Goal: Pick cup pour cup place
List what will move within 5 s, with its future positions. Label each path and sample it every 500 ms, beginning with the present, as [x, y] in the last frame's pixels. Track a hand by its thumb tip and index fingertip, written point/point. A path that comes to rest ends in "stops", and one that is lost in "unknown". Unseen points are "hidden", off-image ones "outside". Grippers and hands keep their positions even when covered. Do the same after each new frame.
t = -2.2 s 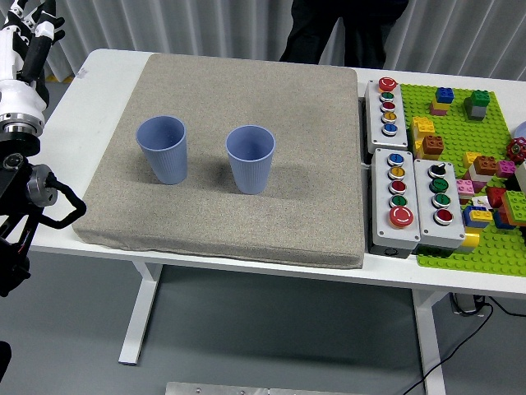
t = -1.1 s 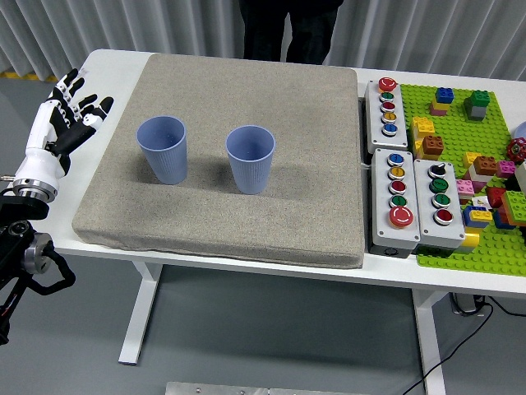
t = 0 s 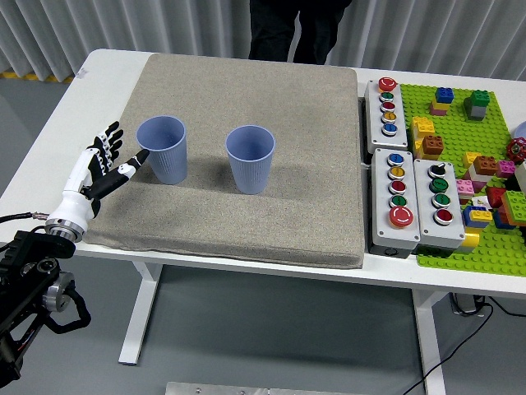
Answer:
left five-fingered robot hand: [148, 151]/[117, 123] [156, 158]/[127, 128] [163, 163]/[136, 132] [171, 166]/[142, 137] [178, 165]/[148, 139] [182, 160]/[151, 137] [185, 152]/[153, 132] [188, 150]/[155, 131] stops

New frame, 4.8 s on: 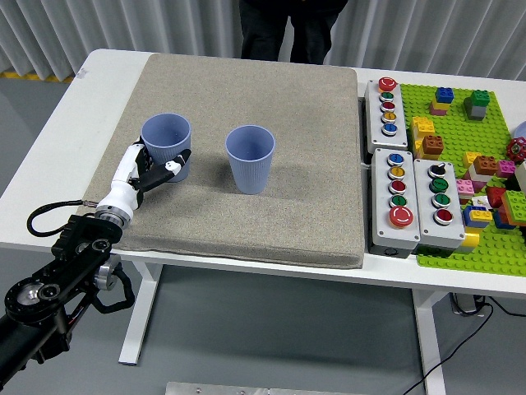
blue plastic cup: [168, 146] [166, 145] [167, 148] [166, 143] [169, 120] [181, 94] [194, 94] [208, 100] [212, 105] stops
left five-fingered robot hand: [189, 151]/[158, 131] [188, 151]/[157, 130] [188, 152]/[157, 131] [187, 146]/[155, 124] [191, 130]/[159, 97] [200, 115]/[176, 65] [210, 120]/[199, 63] [219, 128]/[221, 70] [220, 133]/[230, 76] stops

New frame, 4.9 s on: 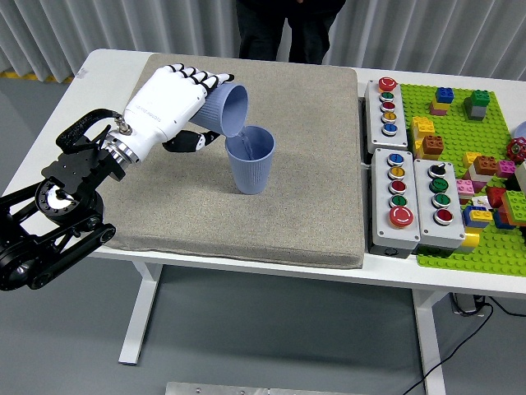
blue plastic cup: [214, 106] [213, 103] [219, 100] [223, 98] [222, 97] [210, 92] [197, 87] [174, 94] [147, 115] [147, 144] [153, 151]
left five-fingered robot hand: [220, 132]/[233, 77] [218, 129]/[233, 73] [222, 125]/[239, 68] [225, 124]/[244, 67] [223, 122]/[243, 66] [214, 117]/[228, 60] [211, 112]/[201, 54] [197, 105]/[162, 67] [171, 118]/[131, 96] [171, 145]/[133, 125] [175, 152]/[138, 131]

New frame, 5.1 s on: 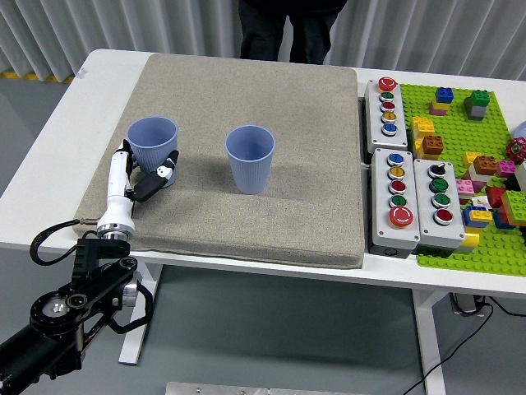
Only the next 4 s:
left five-fingered robot hand: [176, 152]/[139, 131] [182, 149]/[143, 121] [184, 154]/[146, 122] [178, 162]/[136, 127] [160, 171]/[115, 129] [127, 129]/[81, 92] [52, 6]/[19, 0] [21, 0]/[11, 1] [7, 0]/[36, 7]
human hand on the right: outside [307, 1]/[311, 3] [351, 9]/[351, 16] [350, 5]/[351, 10] [351, 8]/[353, 12] [350, 8]/[352, 12] [351, 9]/[353, 12] outside outside

